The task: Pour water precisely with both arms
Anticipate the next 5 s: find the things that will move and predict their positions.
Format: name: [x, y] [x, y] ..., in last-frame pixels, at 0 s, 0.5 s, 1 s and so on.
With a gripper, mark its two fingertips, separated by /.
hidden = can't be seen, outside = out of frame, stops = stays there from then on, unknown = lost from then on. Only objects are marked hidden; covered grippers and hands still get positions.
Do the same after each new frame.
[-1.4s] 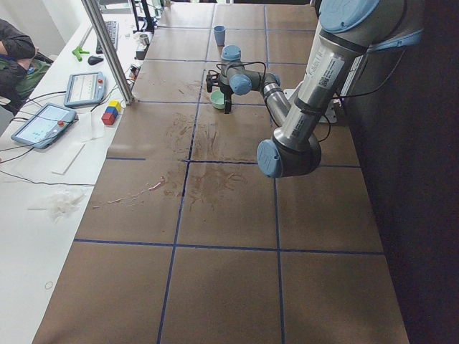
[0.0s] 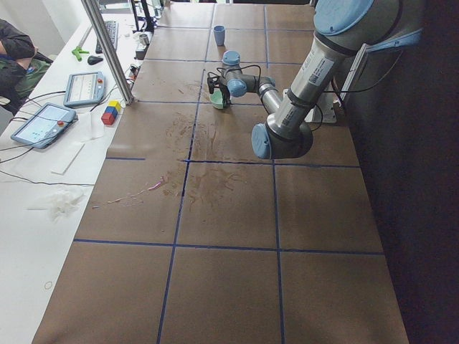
light green bowl: [219, 100] [215, 101] [211, 102] [209, 103] hidden hidden hidden hidden [217, 191] [217, 191] hidden
robot's left gripper: [226, 108]/[225, 103] [225, 106]/[225, 105] [220, 104]/[220, 104] [211, 118]/[211, 118] [204, 154]/[204, 153] [213, 182]/[213, 182] [215, 194]/[215, 194] [216, 201]/[216, 197] [212, 206]/[215, 189] [201, 214]/[207, 194] [195, 235]/[202, 213]

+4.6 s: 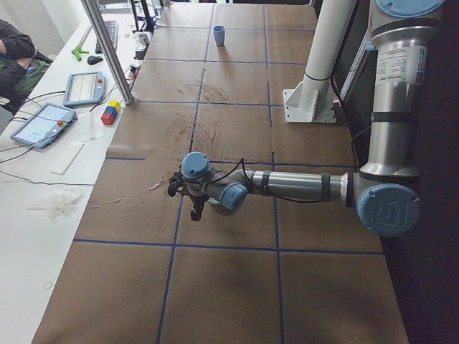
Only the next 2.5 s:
robot's left gripper: [200, 217]/[206, 197] [195, 237]/[202, 215] [197, 240]/[204, 216] [206, 247]/[212, 222] [211, 253]/[215, 228] [211, 253]/[216, 228]

